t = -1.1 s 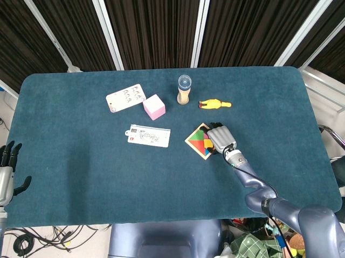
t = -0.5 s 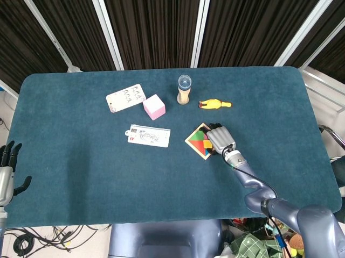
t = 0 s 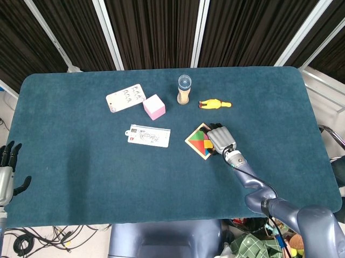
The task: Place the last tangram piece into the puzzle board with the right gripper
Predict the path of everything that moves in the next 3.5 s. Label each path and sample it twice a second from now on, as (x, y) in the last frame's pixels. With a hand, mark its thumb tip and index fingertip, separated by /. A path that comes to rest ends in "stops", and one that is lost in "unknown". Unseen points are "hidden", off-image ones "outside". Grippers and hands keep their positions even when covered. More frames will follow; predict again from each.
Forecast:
right robot hand: (208, 149)/(201, 129) (208, 149)/(201, 129) (207, 149)/(200, 129) (205, 151)/(197, 131) (205, 153)/(195, 133) (208, 152)/(200, 131) (233, 155)/(227, 131) (265, 162)/(263, 134)

